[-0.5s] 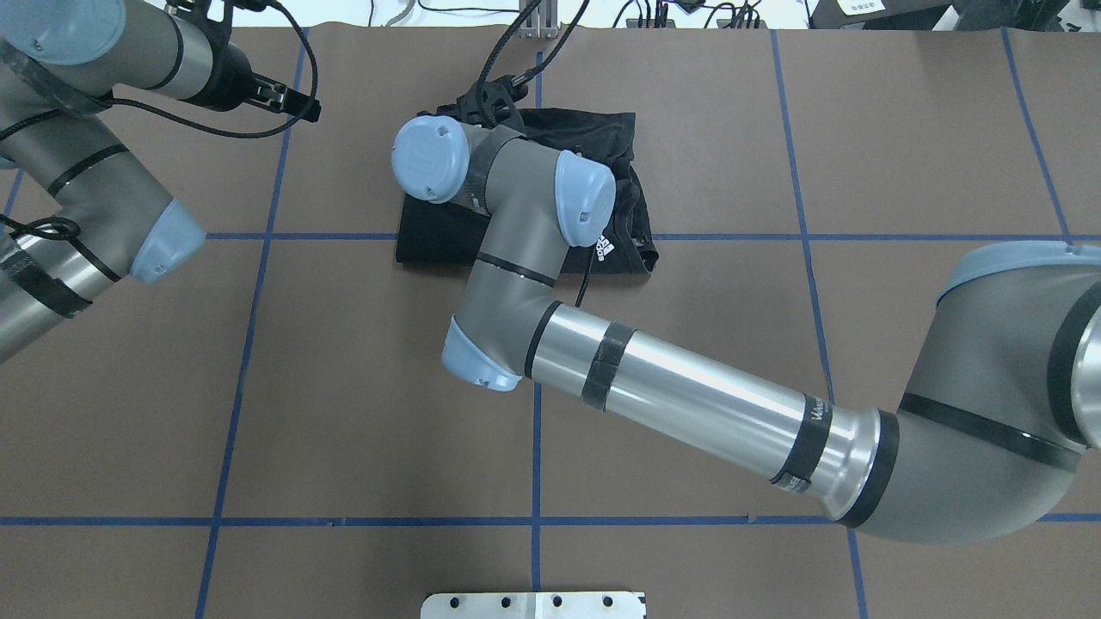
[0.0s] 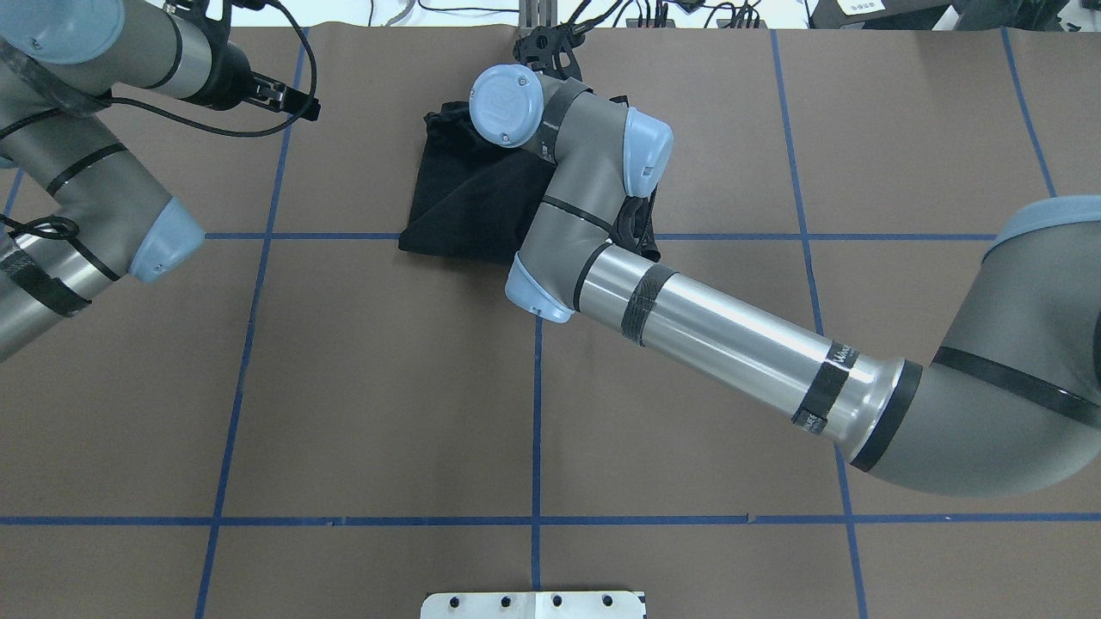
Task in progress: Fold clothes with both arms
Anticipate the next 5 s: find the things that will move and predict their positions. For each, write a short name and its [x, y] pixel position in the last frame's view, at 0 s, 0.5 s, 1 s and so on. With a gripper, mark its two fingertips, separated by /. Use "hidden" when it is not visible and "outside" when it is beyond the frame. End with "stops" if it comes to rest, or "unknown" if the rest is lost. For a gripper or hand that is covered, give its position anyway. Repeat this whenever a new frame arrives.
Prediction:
robot's left gripper: [258, 91]/[315, 112] [255, 93]/[312, 115] [227, 108]/[288, 132] [121, 121]/[188, 160] outside outside outside outside outside outside outside
robot's right gripper: [603, 121]/[603, 120] [566, 109]/[599, 109] [559, 116]/[622, 119] [695, 151]/[767, 145] [929, 230]/[1006, 209] outside outside outside outside stops

